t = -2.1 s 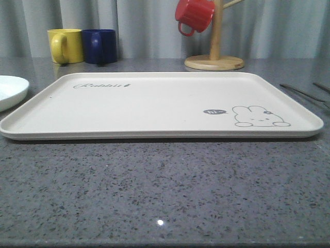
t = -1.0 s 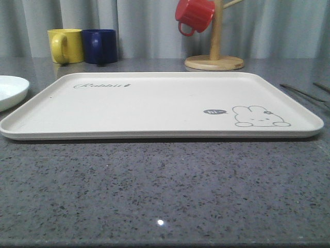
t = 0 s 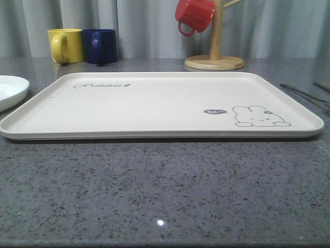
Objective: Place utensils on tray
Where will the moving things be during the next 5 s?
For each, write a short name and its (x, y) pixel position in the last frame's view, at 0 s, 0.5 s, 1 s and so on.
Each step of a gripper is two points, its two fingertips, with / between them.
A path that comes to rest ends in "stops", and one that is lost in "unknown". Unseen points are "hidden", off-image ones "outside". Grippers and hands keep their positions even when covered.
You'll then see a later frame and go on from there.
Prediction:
white plate: (11, 92) (11, 92) (11, 92) (11, 92) (11, 91) (10, 79) (25, 40) (81, 49) (99, 79) (107, 94) (108, 96)
robot's left gripper: outside outside outside outside outside outside outside outside (43, 40)/(44, 40) (37, 47)/(53, 41) outside

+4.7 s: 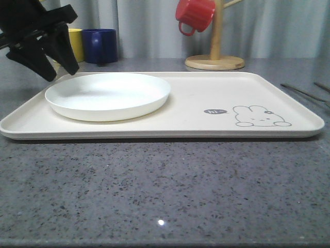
robot's left gripper: (36, 42)/(55, 35) outside outside outside outside outside outside stops
robot's right gripper: outside outside outside outside outside outside outside outside outside (307, 65)/outside (300, 94)/(326, 95)

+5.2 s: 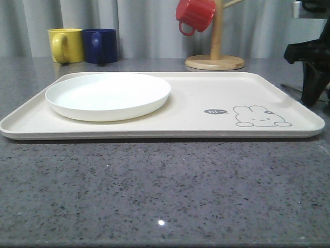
metal fork: (311, 96) (310, 94) (265, 55) (239, 74) (212, 93) (213, 97) stops
metal chopsticks: (323, 87) hidden (323, 87) (323, 87) (323, 87) (323, 87) (323, 87) (323, 87) (323, 87) (322, 81) (321, 72)
robot's right gripper: (300, 94)/(324, 95) (311, 92)/(314, 92) (248, 46)/(251, 46) (205, 66)/(209, 66) (201, 81)/(204, 82) (196, 81)/(207, 83) (195, 56)/(217, 60) (286, 39)/(311, 39) outside (329, 93)/outside outside

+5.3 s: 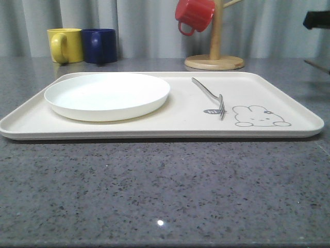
metal chopsticks: (320, 67) (270, 73) (237, 95) (234, 102) stops
metal spoon: hidden hidden hidden hidden hidden hidden hidden hidden hidden (315, 42) (294, 68)
robot's right gripper: (328, 71)/outside (240, 51)/(247, 52) (222, 87)/(228, 88) (215, 86)/(235, 89) (254, 49)/(277, 51) outside outside outside outside (291, 41)/(295, 42) (253, 77)/(256, 77)

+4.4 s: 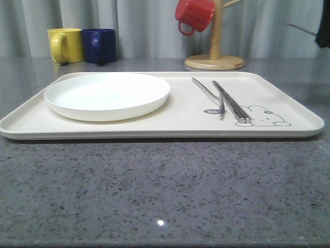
metal spoon: (320, 37) (298, 63) (277, 88) (265, 104) stops
robot's right gripper: (312, 34)/(316, 34) (255, 71)/(258, 71) (251, 86)/(255, 86) (243, 85)/(262, 87) (280, 29)/(301, 30) outside outside outside outside outside outside

